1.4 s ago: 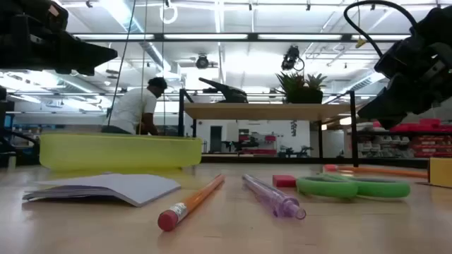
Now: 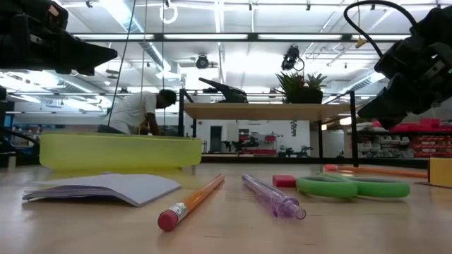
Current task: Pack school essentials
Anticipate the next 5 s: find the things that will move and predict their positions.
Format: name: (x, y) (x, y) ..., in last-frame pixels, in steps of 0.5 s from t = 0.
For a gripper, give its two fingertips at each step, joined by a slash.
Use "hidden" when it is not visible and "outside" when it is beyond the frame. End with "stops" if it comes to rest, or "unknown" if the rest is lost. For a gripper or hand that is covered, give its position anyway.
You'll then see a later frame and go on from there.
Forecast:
robot's left gripper: (117, 56)/(115, 54) (117, 55)/(116, 55) (117, 55)/(116, 54) (117, 45)/(116, 43) (115, 27)/(113, 23) (113, 17)/(112, 13) (118, 28)/(117, 26) (119, 35)/(118, 28) (120, 38)/(118, 29) (121, 43)/(119, 34) (121, 43)/(119, 34)
robot's right gripper: (358, 116)/(358, 117) (358, 116)/(358, 117) (358, 116)/(358, 117) (358, 116)/(358, 117) (358, 116)/(357, 116) (339, 81)/(339, 83) (351, 83)/(351, 85) (349, 88)/(350, 89) (423, 92)/(424, 95) outside outside

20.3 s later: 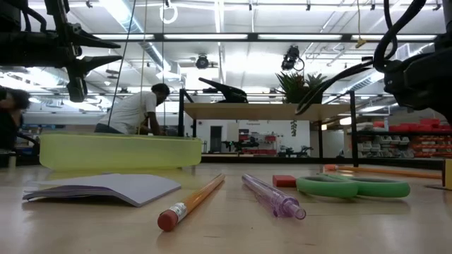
yellow and green crayon box: (449, 174) (446, 173) (443, 171) (409, 144) (367, 111) (310, 96) (258, 90) (218, 90) (179, 90) (167, 101) (157, 107)
robot's left gripper: (122, 58)/(121, 48) (122, 58)/(121, 48) (122, 58)/(121, 48) (122, 58)/(121, 48) (122, 58)/(121, 48) (122, 58)/(121, 48) (121, 46)/(119, 35) (114, 15)/(112, 7) (103, 0)/outside outside outside
robot's right gripper: outside outside outside (437, 170)/outside (333, 109)/(365, 134) (265, 82)/(291, 111) (228, 73)/(252, 104) (164, 72)/(185, 94) (161, 75)/(177, 88) (152, 87)/(168, 97) (139, 97)/(150, 99)

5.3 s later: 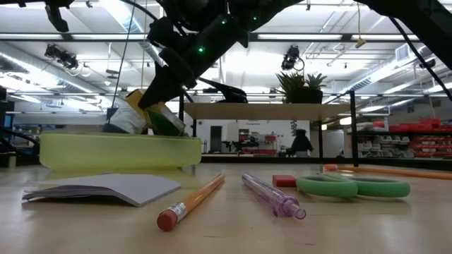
yellow and green crayon box: (155, 115) (168, 134) (171, 136) (172, 139) (172, 146) (172, 153) (172, 159) stops
translucent yellow-green pencil case: (120, 152) (121, 152) (124, 155) (127, 157) stops
robot's left gripper: outside outside outside outside outside outside (111, 26)/(112, 24) (113, 45)/(113, 43) stops
robot's right gripper: (141, 103)/(149, 103) (157, 125)/(150, 120) (163, 131)/(151, 124) (167, 134)/(154, 126) (166, 132)/(155, 127) (164, 117)/(160, 110) (198, 82)/(207, 95) (252, 99)/(264, 106) (302, 116)/(310, 121) (375, 137)/(392, 140) (387, 156)/(403, 160)

